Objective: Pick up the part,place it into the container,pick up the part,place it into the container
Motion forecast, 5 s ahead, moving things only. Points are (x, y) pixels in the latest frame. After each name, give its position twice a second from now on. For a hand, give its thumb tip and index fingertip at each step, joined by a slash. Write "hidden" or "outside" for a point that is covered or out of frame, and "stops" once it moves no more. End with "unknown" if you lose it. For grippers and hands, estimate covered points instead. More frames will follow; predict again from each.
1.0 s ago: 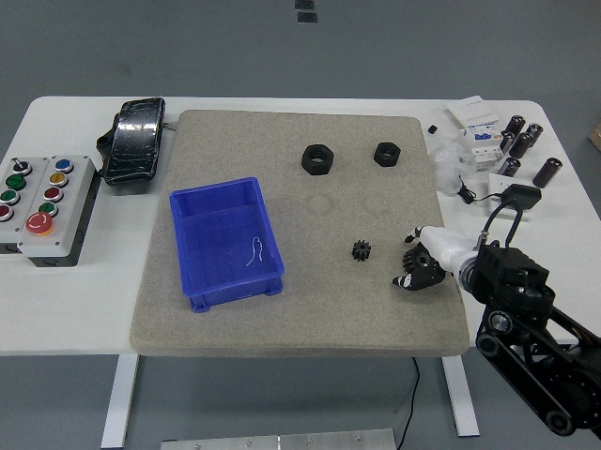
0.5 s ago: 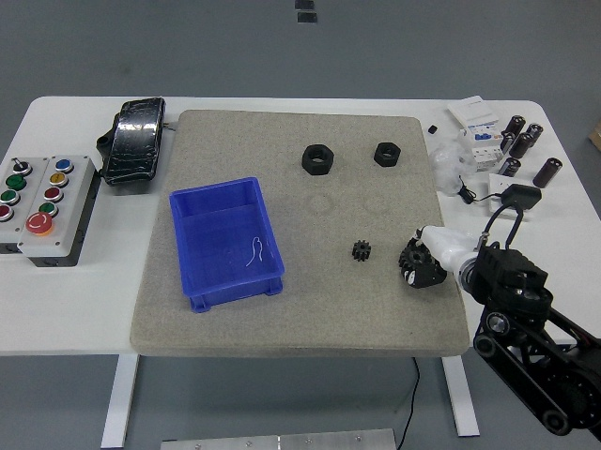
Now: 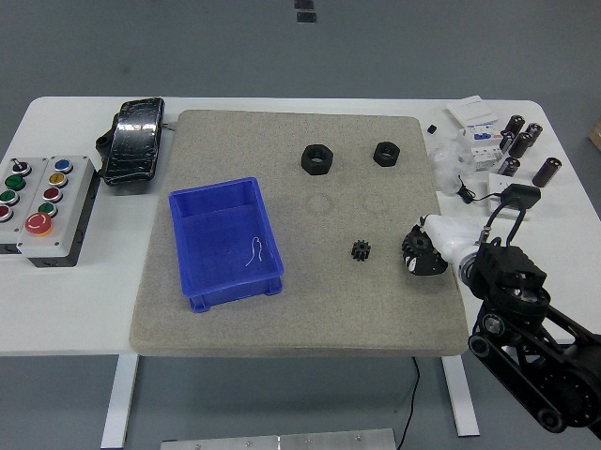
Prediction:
large black gear: (418, 245) (307, 201) (223, 228) (229, 230) (240, 230) (242, 237) (238, 252) (235, 265) stops
small black gear: (362, 250) (362, 250) (362, 250) (362, 250) (362, 250) (362, 250) (362, 249) (363, 247) (347, 220) (253, 211) (240, 222)
white and black robot hand: (407, 257)/(412, 231) (297, 217)/(301, 185) (219, 247)/(213, 212) (239, 245)/(230, 204) (297, 211)/(297, 161) (329, 243)/(343, 188) (340, 267)/(352, 223) (356, 257)/(359, 233) (342, 231)/(343, 209) (252, 229)/(249, 200) (241, 224)/(240, 182)

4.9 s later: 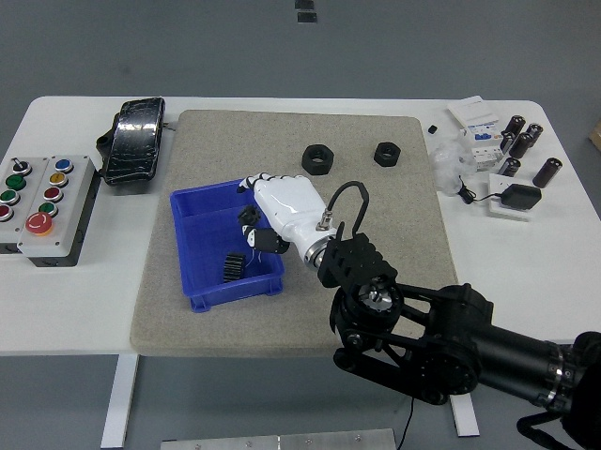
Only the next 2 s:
small black gear: (249, 217) (205, 246) stops
white and black robot hand: (244, 228)/(239, 189) (226, 211)/(247, 154) (340, 135)/(353, 118) (469, 151)/(456, 123) (470, 114)/(489, 110)

